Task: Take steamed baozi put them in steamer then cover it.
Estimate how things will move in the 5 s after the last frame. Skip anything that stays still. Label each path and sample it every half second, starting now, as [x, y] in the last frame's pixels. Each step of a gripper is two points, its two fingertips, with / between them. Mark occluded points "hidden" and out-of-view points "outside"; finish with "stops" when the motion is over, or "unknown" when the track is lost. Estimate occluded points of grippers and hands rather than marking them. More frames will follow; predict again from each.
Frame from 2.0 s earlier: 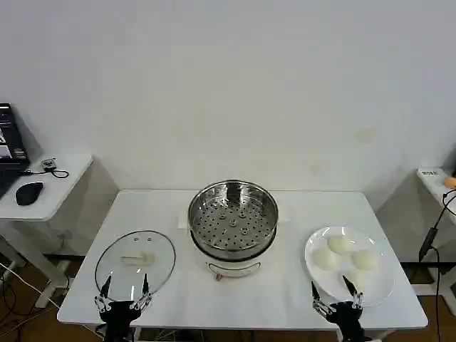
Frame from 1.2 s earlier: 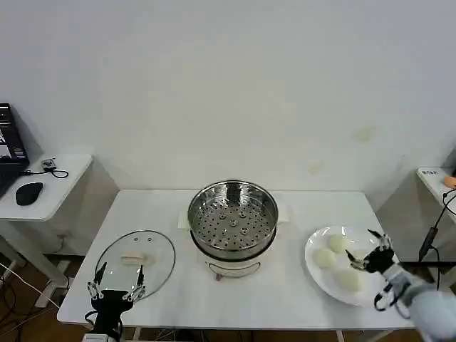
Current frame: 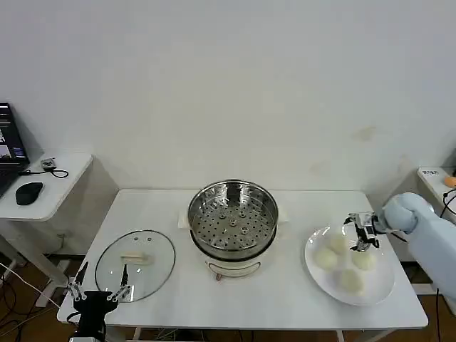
white baozi: [339, 244] [339, 244] [328, 219] [316, 194] [304, 170] [251, 175] [235, 191] [230, 195] [228, 199] stops
left gripper: [88, 261]/[125, 264] [87, 262]/[125, 264] [87, 260]/[126, 262] [87, 258]/[126, 261] [87, 256]/[126, 259] [87, 258]/[127, 260] [89, 260]/[128, 262] [87, 261]/[126, 263] [87, 260]/[126, 262] [95, 255]/[134, 258] [105, 249]/[143, 254]
right gripper: [350, 249]/[343, 223] [343, 254]/[336, 229] [331, 229]/[324, 206] [318, 204]/[313, 183] [306, 179]/[301, 160] [255, 183]/[245, 165] [244, 195]/[228, 181] [240, 201]/[222, 185] [242, 201]/[220, 183] [259, 189]/[237, 169] [311, 210]/[295, 183]

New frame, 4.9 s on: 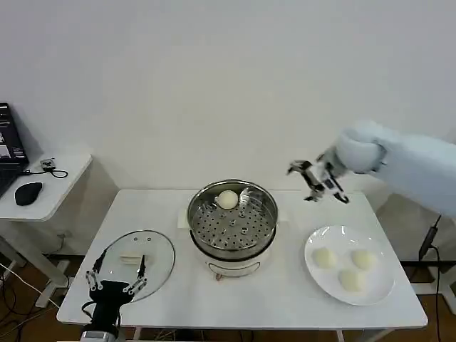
white baozi: [325, 258] [325, 258] [325, 258] [324, 257] [325, 248] [328, 234] [309, 201] [258, 187] [219, 202] [208, 213] [207, 216]
left gripper: [106, 249]/[144, 254] [102, 246]/[140, 251] [99, 249]/[136, 254] [95, 250]/[133, 254] [94, 250]/[133, 254] [96, 249]/[134, 253] [94, 247]/[132, 251] [86, 244]/[126, 248] stops
right gripper: [304, 199]/[287, 173] [338, 252]/[326, 222] [341, 267]/[331, 239] [331, 266]/[322, 243] [328, 257]/[321, 236] [330, 244]/[324, 223] [311, 211]/[306, 191] [261, 197]/[258, 177] [223, 212]/[219, 192] [213, 223]/[207, 202] [217, 220]/[210, 196]

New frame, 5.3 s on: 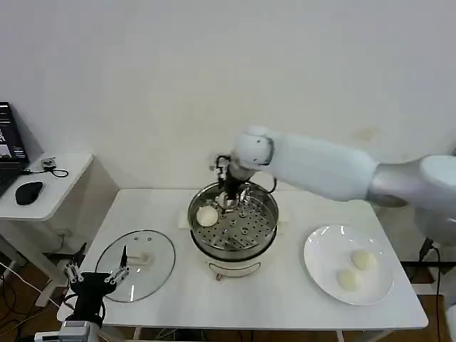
white baozi: [349, 279] [349, 279] [349, 279] [349, 279] [349, 279] [350, 279] [351, 273] [344, 231] [307, 196] [260, 191] [234, 217]
left gripper: [85, 242]/[125, 245] [82, 244]/[122, 247] [79, 246]/[118, 249] [75, 250]/[114, 252] [71, 251]/[111, 252] [70, 252]/[110, 253] [71, 251]/[110, 253] [69, 248]/[109, 250] [64, 247]/[105, 249] [58, 248]/[99, 250] [53, 250]/[95, 251]
right gripper: [225, 212]/[217, 185] [289, 230]/[279, 201] [346, 252]/[334, 222] [372, 284]/[359, 254] [364, 292]/[352, 262] [357, 291]/[347, 265] [354, 285]/[346, 262] [347, 242]/[341, 221] [310, 206]/[303, 185] [266, 200]/[254, 180] [244, 223]/[228, 206]

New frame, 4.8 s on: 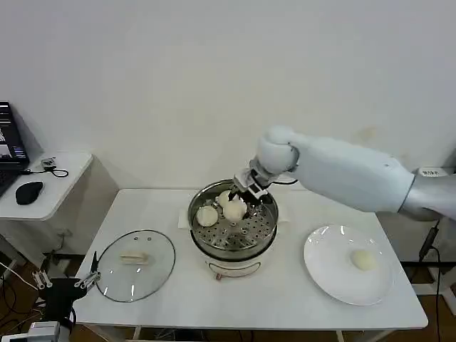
white baozi: [234, 209] [233, 229] [233, 234] stops
white baozi: [363, 259] [363, 259] [363, 259] [363, 259] [363, 259] [363, 259] [363, 259] [363, 259] [363, 259] [363, 256] [348, 236]
left gripper: [53, 249]/[95, 251] [52, 251]/[94, 252] [52, 250]/[94, 251] [55, 247]/[96, 248] [61, 240]/[102, 242] [72, 235]/[112, 239] [77, 237]/[116, 240] [76, 238]/[114, 241] [74, 238]/[113, 242] [73, 238]/[112, 241] [71, 237]/[110, 240]
right gripper: [244, 216]/[229, 199] [244, 233]/[226, 217] [245, 237]/[225, 221] [252, 228]/[228, 208] [278, 205]/[265, 178] [346, 227]/[336, 198] [375, 257]/[366, 229] [375, 266]/[367, 239] [370, 271]/[364, 246] [366, 267]/[362, 246] [350, 246]/[346, 227]

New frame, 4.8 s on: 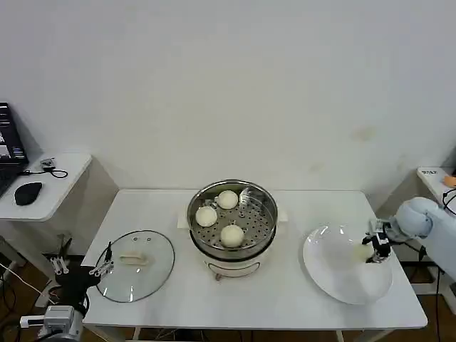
white baozi: [363, 252] [325, 212] [283, 191] [253, 202] [251, 213] stops
left gripper: [71, 237]/[110, 241] [70, 236]/[110, 239] [67, 235]/[107, 238] [62, 234]/[103, 237] [60, 234]/[102, 237] [60, 234]/[101, 237] [61, 235]/[102, 238] [67, 236]/[106, 239] [75, 239]/[113, 242] [91, 232]/[120, 243] [108, 235]/[125, 251]
right gripper: [366, 262]/[362, 243] [326, 222]/[323, 202] [285, 202]/[283, 181] [258, 212]/[255, 192] [256, 222]/[251, 202] [256, 225]/[250, 203] [255, 221]/[250, 196] [253, 202]/[254, 176] [247, 177]/[264, 151] [307, 200]/[335, 188] [348, 224]/[383, 220]

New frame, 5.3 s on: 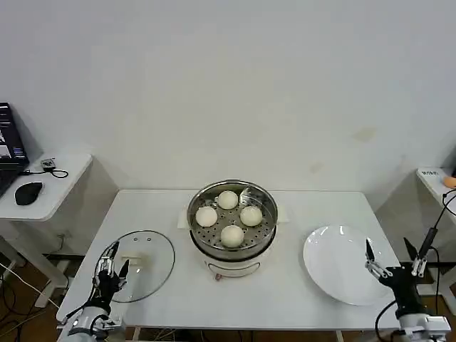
round glass lid: [135, 266] [135, 266] [136, 264] [138, 260] [137, 255] [130, 247] [122, 238] [127, 208] [162, 209] [197, 210] [225, 210]
left gripper: [118, 241]/[128, 259] [121, 239]/[129, 258] [126, 238]/[131, 255] [131, 238]/[133, 252] [133, 235]/[132, 248] [125, 226]/[124, 240] [117, 217]/[115, 231] [122, 186]/[121, 199] [158, 185]/[158, 199] [195, 185]/[194, 199] [224, 185]/[223, 199]
right gripper: [366, 238]/[403, 237] [368, 248]/[406, 247] [367, 253]/[405, 252] [364, 256]/[402, 254] [361, 257]/[398, 255] [359, 258]/[395, 255] [356, 258]/[393, 255] [350, 261]/[385, 256] [342, 262]/[376, 258] [335, 264]/[368, 259] [328, 265]/[361, 260]

